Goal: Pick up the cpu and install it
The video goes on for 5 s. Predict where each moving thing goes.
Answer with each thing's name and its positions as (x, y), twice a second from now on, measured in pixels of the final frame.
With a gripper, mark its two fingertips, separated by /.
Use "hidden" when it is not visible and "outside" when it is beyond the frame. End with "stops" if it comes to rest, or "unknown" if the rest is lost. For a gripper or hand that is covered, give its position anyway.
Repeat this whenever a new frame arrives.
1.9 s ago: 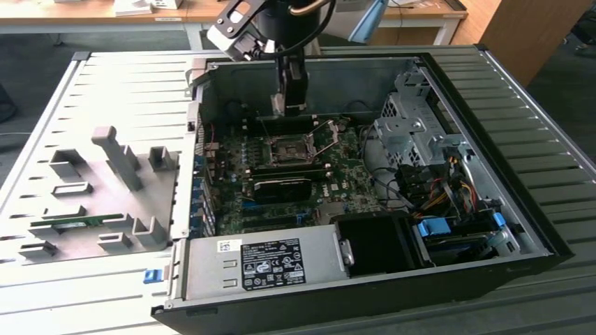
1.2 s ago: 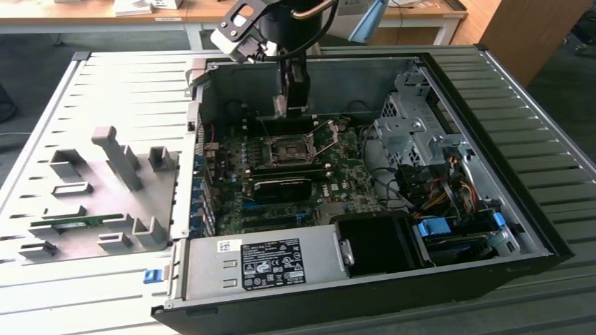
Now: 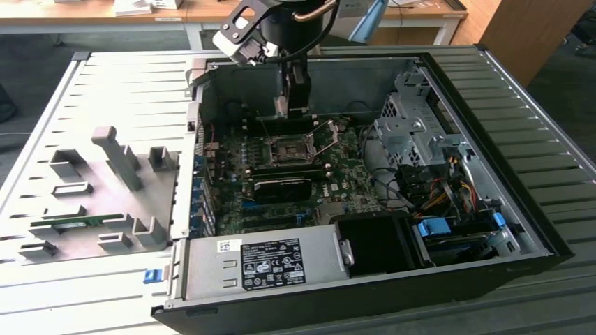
gripper: (296, 124)/(291, 103) (297, 124)/(292, 104) (297, 124)/(292, 104) (297, 127)/(292, 107) (297, 128)/(292, 108) (297, 130)/(292, 110) (297, 132)/(292, 112) stops

